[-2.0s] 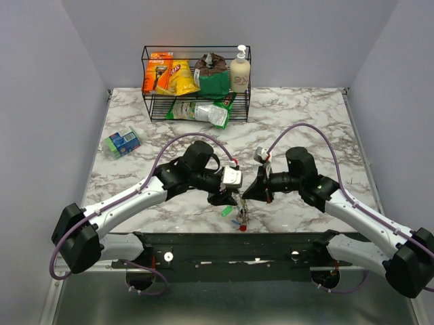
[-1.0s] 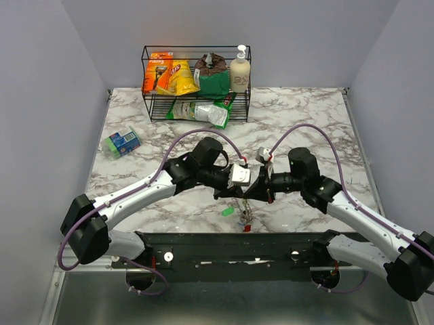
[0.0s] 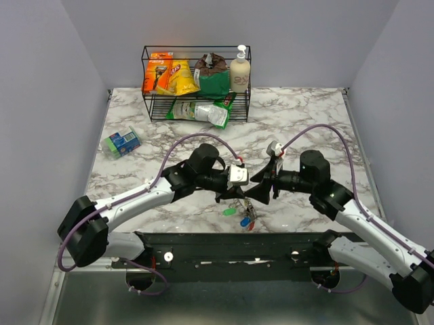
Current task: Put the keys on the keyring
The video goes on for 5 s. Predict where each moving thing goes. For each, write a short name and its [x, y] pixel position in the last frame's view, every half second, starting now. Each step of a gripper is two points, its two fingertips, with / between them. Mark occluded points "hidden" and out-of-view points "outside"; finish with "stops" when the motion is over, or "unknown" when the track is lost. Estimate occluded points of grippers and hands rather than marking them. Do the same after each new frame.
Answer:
large metal keyring with tagged keys: [248, 207] [245, 201] [242, 195] [241, 192] [240, 192] [240, 191] [240, 191] stops
robot's left gripper: [245, 197]/[245, 197] [245, 194]/[245, 194] [243, 187]/[243, 187] [240, 179]/[240, 179] [238, 174]/[238, 174] [241, 179]/[241, 179] [240, 179]/[240, 179] [241, 179]/[241, 179] stops
robot's right gripper: [244, 193]/[250, 179] [246, 189]/[254, 174] [249, 183]/[255, 168] [250, 188]/[252, 172] [251, 187]/[251, 175] [249, 182]/[249, 176] [247, 181]/[247, 176] [246, 180]/[246, 177] [246, 186]/[246, 174] [247, 187]/[247, 177] [247, 186]/[247, 182]

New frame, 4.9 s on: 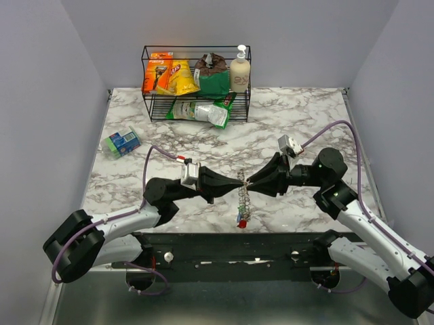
robot's left gripper: [243, 182]/[243, 182] [242, 181]/[242, 181] [244, 180]/[244, 180] [245, 181]/[245, 181] [245, 181]/[245, 181] [245, 181]/[245, 181] [245, 181]/[245, 181] [243, 181]/[243, 182] [238, 171]/[239, 184] [238, 177]/[237, 189] [238, 182]/[237, 192]

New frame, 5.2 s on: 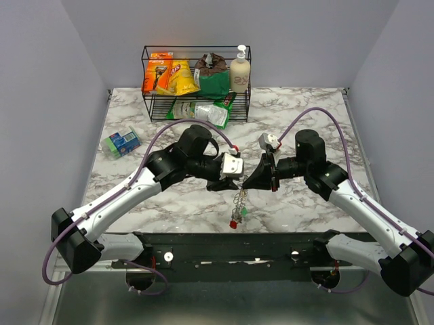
robot's left gripper: [240, 181]/[239, 189] [241, 183]/[241, 186] [241, 185]/[241, 185] [242, 189]/[242, 189] [244, 181]/[244, 181] [245, 174]/[245, 174] [245, 174]/[246, 177] [242, 164]/[249, 187] [241, 162]/[249, 185] [240, 161]/[248, 184] [236, 163]/[246, 184]
robot's right gripper: [243, 185]/[243, 185] [243, 185]/[243, 185] [243, 185]/[243, 185] [244, 182]/[246, 168] [246, 178]/[251, 162] [250, 178]/[255, 163] [250, 179]/[258, 164] [251, 178]/[262, 163] [251, 177]/[262, 162] [251, 177]/[262, 162] [250, 180]/[262, 166]

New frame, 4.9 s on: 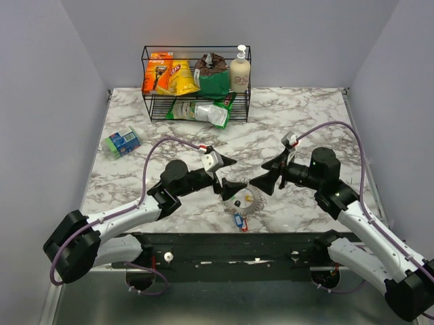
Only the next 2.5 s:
robot's left gripper: [237, 162]/[247, 183] [226, 162]/[240, 178] [192, 156]/[212, 161] [164, 162]/[185, 157] stops
robot's right gripper: [250, 180]/[262, 165] [251, 177]/[265, 167] [257, 170]/[276, 165] [274, 163]/[295, 165] stops

